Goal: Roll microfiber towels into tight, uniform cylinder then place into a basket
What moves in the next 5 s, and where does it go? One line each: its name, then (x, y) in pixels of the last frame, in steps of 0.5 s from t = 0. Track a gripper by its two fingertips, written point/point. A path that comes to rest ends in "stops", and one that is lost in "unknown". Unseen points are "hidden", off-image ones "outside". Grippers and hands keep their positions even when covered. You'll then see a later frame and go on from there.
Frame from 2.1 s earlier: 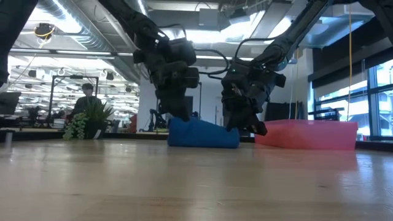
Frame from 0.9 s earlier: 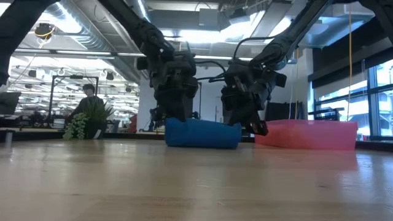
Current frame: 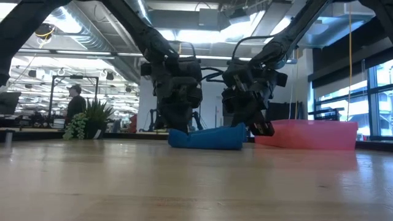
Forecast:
blue microfiber towel: (207, 138) (207, 139) (207, 139) (208, 139) (209, 139) (218, 139) (223, 139) stops
robot's left gripper: (181, 140)/(181, 140) (180, 149)/(180, 149) (180, 149)/(180, 149) (180, 149)/(180, 149) (186, 147)/(186, 147) (196, 143)/(196, 143) (203, 141)/(203, 141) stops
robot's right gripper: (238, 129)/(239, 130) (236, 129)/(238, 132) (232, 132)/(238, 140) (241, 117)/(246, 125) (241, 88)/(238, 94) (238, 88)/(234, 93) (239, 89)/(235, 94) (239, 89)/(235, 94) (239, 103)/(234, 107) (232, 128)/(226, 128) (230, 151)/(224, 149)

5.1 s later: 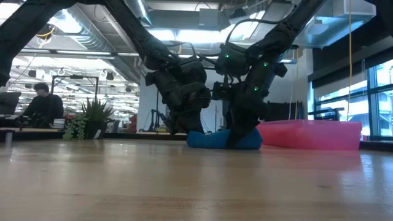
blue microfiber towel: (225, 139) (225, 139) (225, 139) (225, 138) (225, 138) (225, 134) (232, 128) (265, 112) (291, 109) (302, 126) (305, 134)
robot's left gripper: (204, 141)/(204, 141) (204, 141)/(204, 141) (204, 141)/(204, 141) (206, 140)/(206, 140) (205, 144)/(207, 141) (205, 128)/(208, 124) (191, 80)/(193, 76) (183, 45)/(185, 41) (185, 42)/(187, 38) stops
robot's right gripper: (229, 151)/(225, 149) (230, 152)/(225, 150) (227, 151)/(224, 150) (224, 150)/(222, 149) (223, 149)/(222, 148) (223, 149)/(222, 149) (223, 129)/(223, 129) (257, 98)/(259, 98) (290, 117)/(292, 117) (293, 134)/(295, 134) (290, 136)/(295, 136)

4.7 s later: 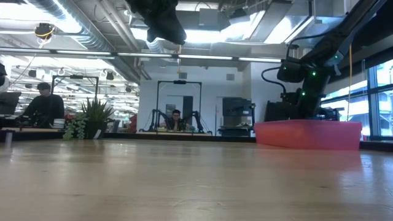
robot's left gripper: (185, 42)/(187, 38) (185, 42)/(187, 38) (185, 42)/(187, 38) (185, 42)/(187, 38) (186, 36)/(188, 32) outside outside (119, 14)/(119, 14) (107, 53)/(107, 53) (108, 57)/(108, 57) (108, 57)/(108, 57)
robot's right gripper: (292, 136)/(295, 136) (288, 136)/(296, 136) (285, 136)/(299, 137) (279, 119)/(293, 120) (265, 66)/(277, 71) (281, 11)/(282, 14) outside (305, 14)/(304, 14) (308, 48)/(308, 48) (303, 53)/(301, 54) (303, 53)/(301, 54)

